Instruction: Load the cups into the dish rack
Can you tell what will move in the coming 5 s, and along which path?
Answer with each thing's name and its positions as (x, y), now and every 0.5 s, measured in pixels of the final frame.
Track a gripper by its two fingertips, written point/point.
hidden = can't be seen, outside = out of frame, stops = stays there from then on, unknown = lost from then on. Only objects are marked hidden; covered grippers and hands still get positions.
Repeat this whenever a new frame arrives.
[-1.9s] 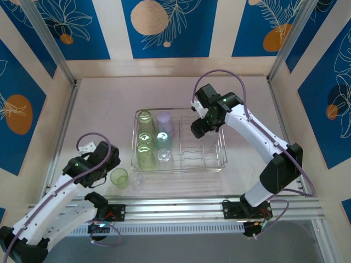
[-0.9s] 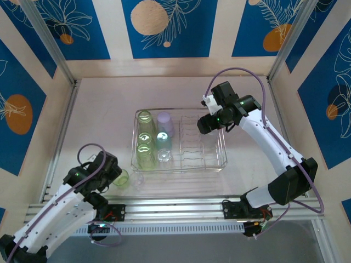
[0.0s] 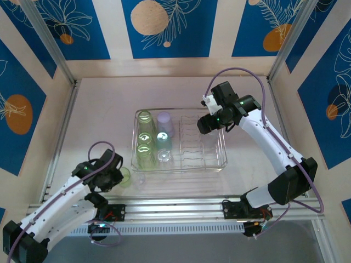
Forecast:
green translucent cup: (123, 178) (112, 167) (133, 125) (179, 104) (181, 104) (183, 106) (185, 108) (186, 108) (194, 110) (209, 126) (210, 143)
robot's left gripper: (115, 181)/(117, 179) (105, 172)/(106, 172) (130, 129)/(130, 129) (173, 106)/(173, 105) (177, 105)/(177, 105) (179, 108)/(179, 108) (181, 109)/(181, 109) (181, 109)/(181, 109) (176, 118)/(182, 113) (129, 129)/(147, 126) (105, 139)/(125, 135)
robot's right gripper: (202, 128)/(216, 122) (206, 124)/(220, 119) (212, 108)/(224, 110) (202, 105)/(207, 106) (194, 103)/(197, 103) (199, 103)/(201, 103) (189, 106)/(190, 107) (190, 107)/(190, 107) (199, 103)/(203, 104) (210, 123)/(219, 124) (211, 139)/(221, 137)

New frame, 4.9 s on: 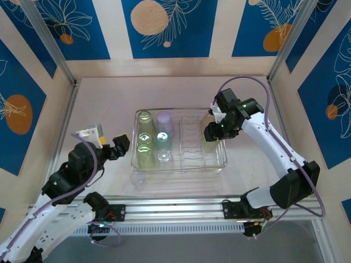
green translucent cup: (210, 141) (211, 148) stops
robot's left gripper: (106, 138)/(126, 135) (104, 140)/(124, 136) (103, 140)/(123, 137) (103, 141)/(123, 137) (103, 143)/(123, 139) (103, 159)/(121, 151) (116, 176)/(127, 169) (123, 184)/(134, 178) (127, 182)/(138, 177) (131, 185)/(138, 182) (135, 181)/(136, 181)
robot's right gripper: (209, 138)/(220, 136) (209, 146)/(219, 142) (209, 146)/(218, 141) (208, 147)/(217, 141) (205, 147)/(218, 139) (206, 145)/(221, 136) (209, 133)/(225, 127) stops

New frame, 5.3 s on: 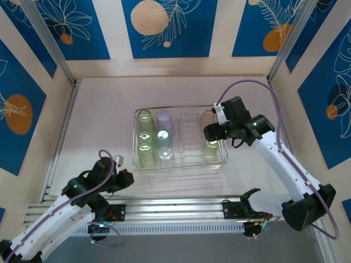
clear plastic cup: (140, 179) (168, 129) (186, 101) (188, 100) (188, 102) (189, 104) (188, 105) (192, 106) (203, 118) (211, 139) (211, 150)
robot's left gripper: (134, 179)/(134, 178) (155, 136)/(155, 136) (186, 96)/(186, 96) (183, 100)/(183, 100) (183, 103)/(183, 103) (182, 105)/(182, 105) (182, 106)/(182, 106) (180, 110)/(181, 109) (157, 123)/(167, 119) (132, 131)/(147, 128) (132, 133)/(147, 131)
robot's right gripper: (209, 132)/(224, 127) (203, 118)/(218, 114) (198, 104)/(208, 101) (196, 97)/(202, 95) (192, 97)/(196, 97) (191, 97)/(193, 98) (189, 100)/(190, 101) (192, 99)/(194, 101) (207, 108)/(214, 109) (213, 136)/(221, 137) (212, 149)/(221, 149)

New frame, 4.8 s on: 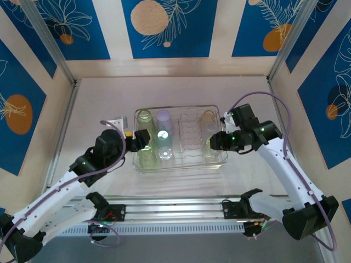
clear plastic cup: (211, 149) (212, 152) (212, 154) stops
robot's left gripper: (132, 133)/(147, 131) (132, 135)/(147, 133) (132, 135)/(148, 133) (131, 135)/(147, 134) (126, 137)/(143, 136) (126, 138)/(143, 136) (126, 139)/(143, 137) (125, 139)/(143, 138) (125, 139)/(143, 137) (125, 141)/(142, 140) (125, 142)/(143, 141)
robot's right gripper: (212, 145)/(221, 145) (215, 147)/(225, 146) (213, 151)/(222, 150) (211, 151)/(220, 150) (210, 150)/(219, 149) (209, 152)/(220, 151) (210, 153)/(221, 152) (212, 152)/(221, 152) (211, 152)/(220, 152) (209, 151)/(218, 150) (205, 152)/(220, 151)

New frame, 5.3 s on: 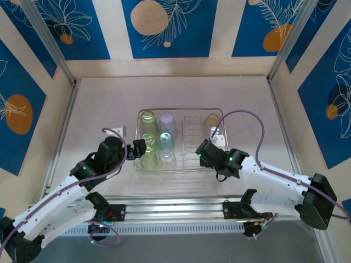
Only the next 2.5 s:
robot's left gripper: (125, 142)/(143, 141) (112, 139)/(134, 139) (87, 127)/(109, 122) (84, 138)/(102, 130) (97, 131)/(116, 129) (100, 126)/(119, 125)
robot's right gripper: (206, 155)/(222, 155) (214, 142)/(233, 144) (242, 122)/(260, 129) (234, 123)/(251, 129) (228, 118)/(245, 120) (224, 122)/(241, 122)

